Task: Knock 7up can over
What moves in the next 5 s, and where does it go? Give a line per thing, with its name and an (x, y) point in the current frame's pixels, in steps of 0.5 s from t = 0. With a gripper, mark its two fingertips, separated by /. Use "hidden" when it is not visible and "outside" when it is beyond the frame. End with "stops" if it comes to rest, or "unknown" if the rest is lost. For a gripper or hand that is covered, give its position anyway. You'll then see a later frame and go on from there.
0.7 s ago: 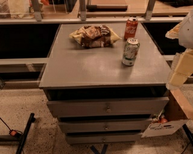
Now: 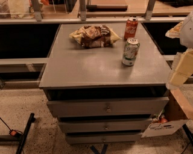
green and silver 7up can: (131, 52) (131, 52) (131, 52) (131, 52) (131, 52) (131, 52) (131, 52) (131, 52) (129, 53) (126, 55) (127, 55)
robot gripper: (170, 87)/(166, 35) (160, 80)/(160, 29) (151, 74)/(153, 23) (150, 69)/(155, 23) (149, 65)/(157, 23) (146, 60)/(156, 24) (139, 60)/(147, 28) (133, 62)/(139, 32) (127, 63)/(132, 40) (122, 62)/(128, 47) (123, 62)/(128, 48)

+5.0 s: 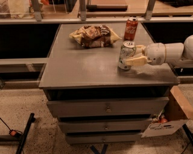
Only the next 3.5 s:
green and silver 7up can: (127, 55) (131, 52) (132, 54) (131, 58) (132, 66) (136, 66) stops
robot gripper: (123, 62)/(128, 48) (127, 60)/(131, 46) (129, 62)/(131, 48) (129, 67)/(130, 53) (132, 74)/(133, 60) (136, 74)/(135, 60) (138, 75)/(136, 57) (139, 78)/(137, 54)

